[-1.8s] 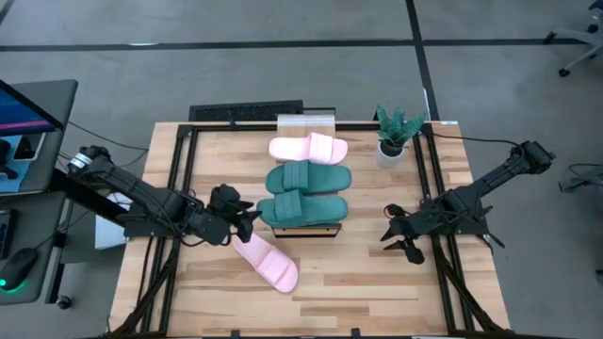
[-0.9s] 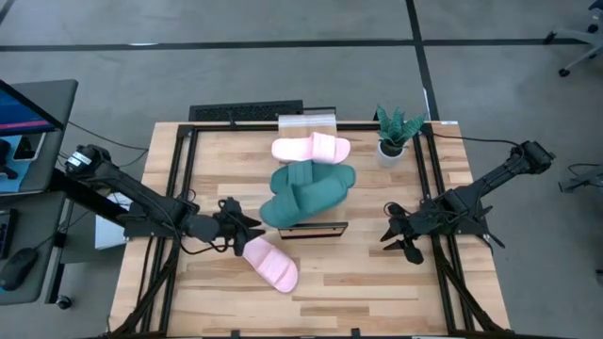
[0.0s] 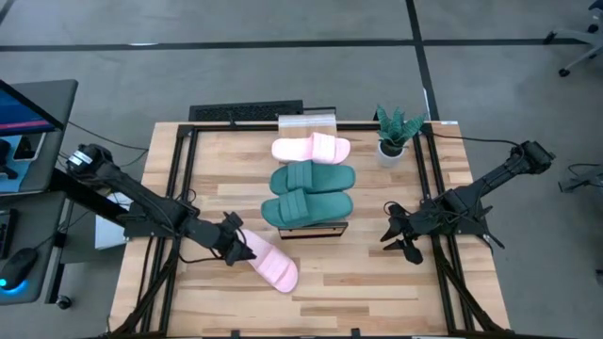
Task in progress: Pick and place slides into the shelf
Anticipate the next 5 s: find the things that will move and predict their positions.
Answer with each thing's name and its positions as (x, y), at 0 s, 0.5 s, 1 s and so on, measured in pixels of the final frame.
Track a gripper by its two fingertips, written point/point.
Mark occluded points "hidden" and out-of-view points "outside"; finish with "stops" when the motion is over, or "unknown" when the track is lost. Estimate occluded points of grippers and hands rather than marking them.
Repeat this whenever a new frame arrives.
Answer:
pink slide sandal: (266, 261) (267, 261) (268, 263) (265, 261) (260, 254) (255, 248) (248, 222) (265, 155) (281, 112) (291, 101) (302, 90)
robot's left gripper: (253, 253)/(256, 258) (262, 266)/(265, 271) (267, 265)/(270, 270) (270, 267)/(270, 267) (267, 276)/(267, 276) (257, 254)/(257, 254) (253, 229)/(253, 229) (274, 157)/(274, 157) (285, 111)/(285, 111) (304, 86)/(304, 86) (314, 86)/(314, 86)
robot's right gripper: (384, 249)/(381, 242) (384, 249)/(381, 242) (384, 249)/(381, 242) (384, 249)/(381, 242) (384, 249)/(382, 242) (385, 248)/(383, 241) (385, 248)/(383, 241) (383, 245)/(381, 238) (376, 234)/(375, 226) (372, 224)/(374, 218) (372, 224)/(374, 218)

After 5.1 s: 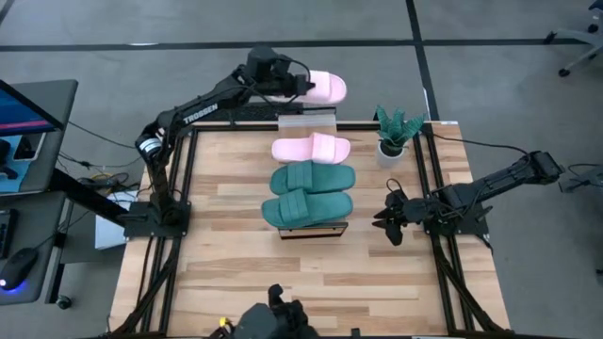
pink slide sandal: (304, 88) (309, 98) (310, 111) (314, 118) (315, 121) stops
robot's left gripper: (314, 84)/(314, 84) (322, 96)/(322, 96) (321, 105)/(321, 105) (323, 118)/(323, 118) (326, 121)/(326, 121) (323, 126)/(327, 126) (317, 128)/(327, 128) (298, 110)/(308, 113) (286, 103)/(297, 108) (306, 159)/(314, 168) (294, 197)/(300, 209)

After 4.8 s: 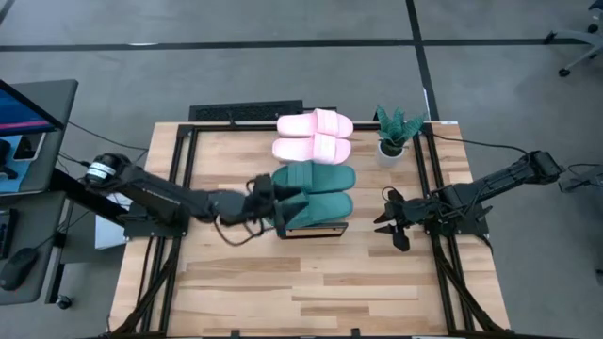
robot's left gripper: (304, 190)/(309, 202) (291, 205)/(295, 218) (281, 210)/(284, 221) (281, 214)/(285, 225) (282, 221)/(285, 233) (274, 223)/(275, 236) (268, 231)/(267, 246) (237, 232)/(241, 243) (240, 235)/(244, 244) (243, 241)/(246, 250) (245, 242)/(249, 251)
robot's right gripper: (374, 230)/(374, 223) (373, 230)/(373, 223) (373, 230)/(372, 223) (373, 230)/(372, 223) (372, 231)/(372, 223) (373, 237)/(372, 229) (374, 238)/(372, 230) (374, 238)/(372, 230) (374, 238)/(372, 230) (372, 238)/(371, 231) (375, 246)/(373, 239)

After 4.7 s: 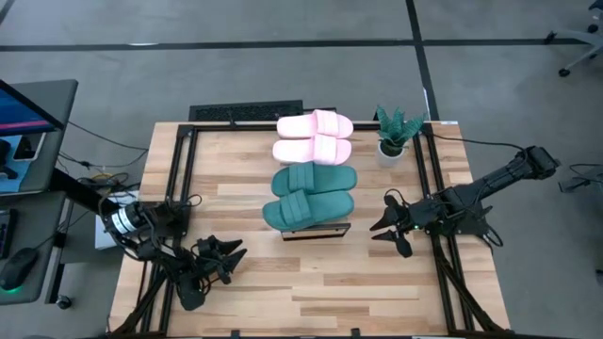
robot's left gripper: (243, 241)/(247, 250) (245, 243)/(249, 252) (246, 244)/(250, 253) (254, 260)/(257, 270) (260, 263)/(263, 273) (259, 273)/(262, 286) (249, 274)/(247, 288) (244, 268)/(242, 282) (244, 270)/(242, 283) (243, 275)/(240, 288) (243, 275)/(240, 288)

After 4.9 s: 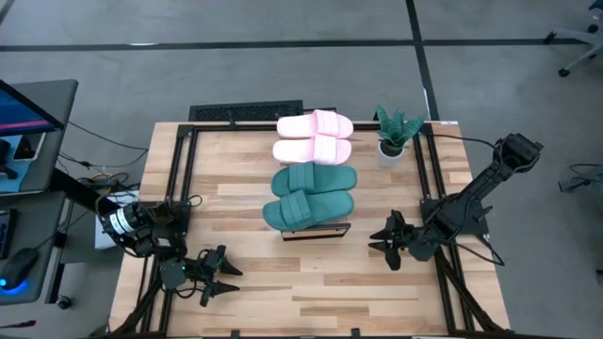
robot's right gripper: (368, 245)/(370, 238) (368, 245)/(369, 239) (363, 265)/(361, 258) (336, 259)/(337, 249) (316, 257)/(318, 248) (310, 263)/(312, 254) (309, 244)/(312, 235) (311, 251)/(313, 242) (301, 244)/(305, 236) (292, 232)/(297, 225) (293, 222)/(298, 215)

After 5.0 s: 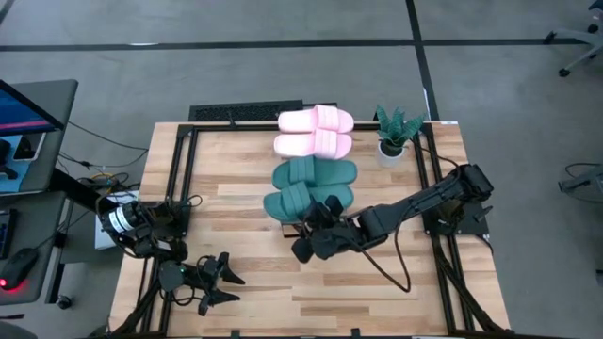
robot's left gripper: (245, 284)/(240, 298) (245, 284)/(240, 298) (245, 284)/(240, 298) (245, 284)/(240, 298) (245, 284)/(241, 298) (246, 282)/(242, 296) (247, 285)/(243, 299) (247, 285)/(243, 299) (248, 280)/(244, 295) (249, 278)/(247, 292) (250, 273)/(249, 287)
robot's right gripper: (293, 222)/(298, 215) (293, 222)/(298, 215) (293, 224)/(298, 217) (291, 229)/(296, 221) (312, 187)/(320, 179) (340, 160)/(349, 155) (349, 136)/(358, 132) (347, 128)/(354, 123) (362, 114)/(370, 107) (366, 133)/(371, 127) (354, 147)/(358, 141)

